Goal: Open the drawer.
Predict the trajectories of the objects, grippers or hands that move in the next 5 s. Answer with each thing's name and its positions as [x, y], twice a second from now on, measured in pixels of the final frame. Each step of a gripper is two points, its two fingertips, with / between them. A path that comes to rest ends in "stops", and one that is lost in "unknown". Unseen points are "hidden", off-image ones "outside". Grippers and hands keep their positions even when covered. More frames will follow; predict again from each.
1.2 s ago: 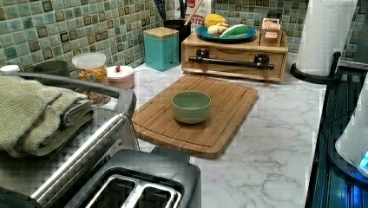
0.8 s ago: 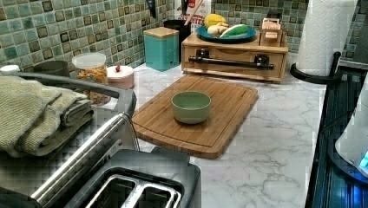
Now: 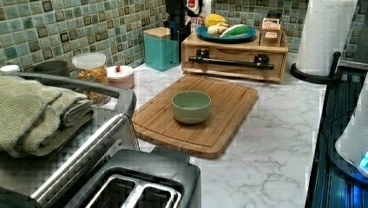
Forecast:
wooden drawer with black handle: [235, 57] [235, 57] [235, 57] [235, 57] [235, 57] [235, 57] [235, 57] [235, 57] [234, 59] [232, 65] [230, 70]
black robot gripper: [174, 40]/[183, 33] [204, 45]/[210, 36] [215, 44]/[221, 35] [214, 52]/[220, 42] [212, 60]/[218, 49] [211, 67]/[217, 56] [212, 77]/[219, 65] [217, 81]/[222, 69] [217, 81]/[221, 74] [206, 90]/[216, 81] [201, 100]/[212, 90]

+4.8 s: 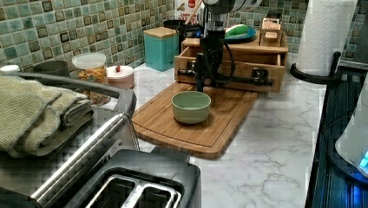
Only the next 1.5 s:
wooden drawer with black handle: [231, 68] [229, 74] stops
green bowl: [191, 107] [184, 117] stops
black robot gripper: [200, 95]/[212, 86] [202, 108]/[211, 96] stops

